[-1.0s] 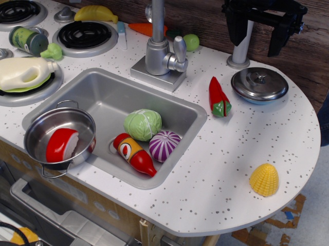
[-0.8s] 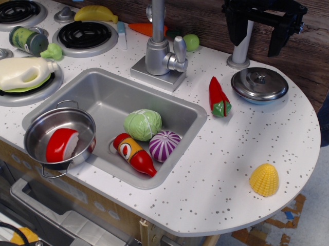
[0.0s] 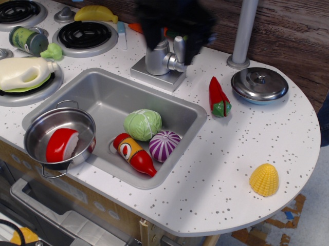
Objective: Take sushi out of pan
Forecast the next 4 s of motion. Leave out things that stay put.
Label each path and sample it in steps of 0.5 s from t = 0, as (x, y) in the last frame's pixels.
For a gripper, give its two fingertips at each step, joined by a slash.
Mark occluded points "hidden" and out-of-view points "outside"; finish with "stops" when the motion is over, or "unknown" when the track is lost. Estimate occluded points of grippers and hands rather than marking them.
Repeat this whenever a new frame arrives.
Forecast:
red and white sushi: (62, 146) (62, 146) (62, 146) (62, 146) (62, 146) (61, 146) (55, 146) (70, 126) (127, 145)
black gripper: (153, 50)/(188, 64) (86, 88)/(120, 102) (49, 110)/(84, 119) (40, 133)/(73, 142) (40, 143)/(72, 152) (41, 149)/(71, 157) (41, 149)/(64, 156) (57, 128)/(83, 136) (114, 146)/(141, 155)

